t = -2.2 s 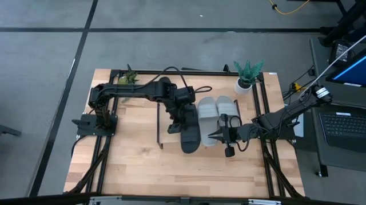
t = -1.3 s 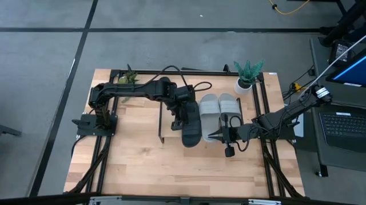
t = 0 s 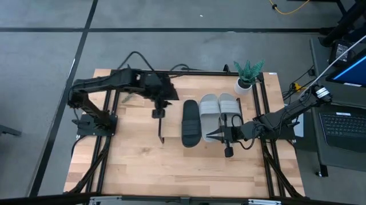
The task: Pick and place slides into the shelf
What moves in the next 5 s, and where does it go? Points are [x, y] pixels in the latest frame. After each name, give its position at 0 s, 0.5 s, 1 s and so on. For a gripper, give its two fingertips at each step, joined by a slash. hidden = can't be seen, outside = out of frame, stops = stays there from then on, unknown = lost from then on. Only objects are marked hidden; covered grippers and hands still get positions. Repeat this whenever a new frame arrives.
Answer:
robot's left gripper: [172, 99]/[172, 104] [158, 92]/[158, 94] [156, 88]/[156, 88] [157, 77]/[157, 77] [161, 69]/[161, 71] [162, 68]/[162, 71] [163, 69]/[163, 71] [168, 71]/[167, 73] [163, 82]/[163, 83] [166, 87]/[165, 88] [168, 87]/[168, 89]
robot's right gripper: [206, 137]/[206, 136] [206, 137]/[206, 135] [206, 137]/[206, 135] [206, 137]/[206, 135] [206, 137]/[206, 135] [206, 136]/[206, 135] [205, 135]/[205, 133] [203, 125]/[203, 124] stops

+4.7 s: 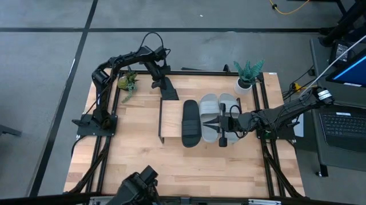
black slide sandal: [170, 96] [170, 96] [170, 96] [170, 96] [170, 96] [170, 96] [170, 96] [170, 91] [169, 79] [169, 67] [168, 64]
robot's left gripper: [167, 88]/[166, 90] [170, 86]/[169, 88] [169, 86]/[169, 88] [167, 87]/[167, 89] [168, 89]/[168, 91] [168, 91]/[168, 93] [167, 94]/[167, 96] [166, 94]/[166, 94] [163, 87]/[163, 87] [165, 70]/[165, 70] [169, 67]/[169, 67]

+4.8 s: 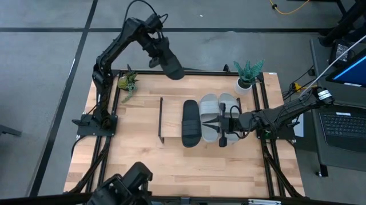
black slide sandal: [169, 59] [166, 71] [164, 83] [162, 99] [162, 115] [166, 123] [168, 125] [169, 125] [170, 126] stops
robot's left gripper: [167, 65]/[167, 65] [174, 75]/[174, 75] [171, 80]/[171, 80] [157, 104]/[157, 104] [157, 121]/[157, 121] [160, 127]/[160, 127] [165, 129]/[165, 129] [165, 128]/[165, 128] stops

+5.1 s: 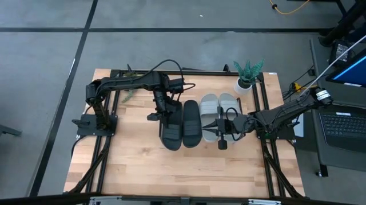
robot's left gripper: [168, 127]/[168, 127] [169, 127]/[169, 127] [168, 126]/[168, 126] [171, 124]/[170, 125] [175, 119]/[174, 122] [175, 118]/[173, 123] [177, 113]/[175, 117] [173, 101]/[172, 106] [170, 96]/[170, 98] [161, 92]/[161, 92] [147, 103]/[147, 103]
robot's right gripper: [202, 129]/[202, 128] [202, 129]/[202, 128] [202, 129]/[202, 128] [202, 129]/[202, 128] [202, 129]/[202, 128] [202, 129]/[202, 128] [202, 129]/[202, 128] [201, 128]/[201, 127] [201, 125]/[201, 124] [208, 112]/[208, 112] [216, 118]/[216, 117]

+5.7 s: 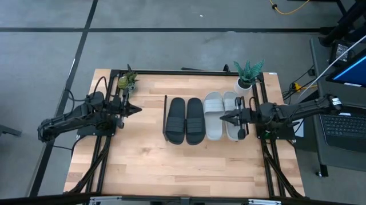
robot's right gripper: [219, 119]/[219, 118] [227, 114]/[227, 114] [225, 117]/[225, 117] [224, 118]/[224, 118] [225, 120]/[225, 120] [227, 121]/[227, 120] [228, 122]/[228, 122] [231, 122]/[231, 122] [233, 124]/[233, 124] [233, 126]/[233, 126] [233, 127]/[233, 127]

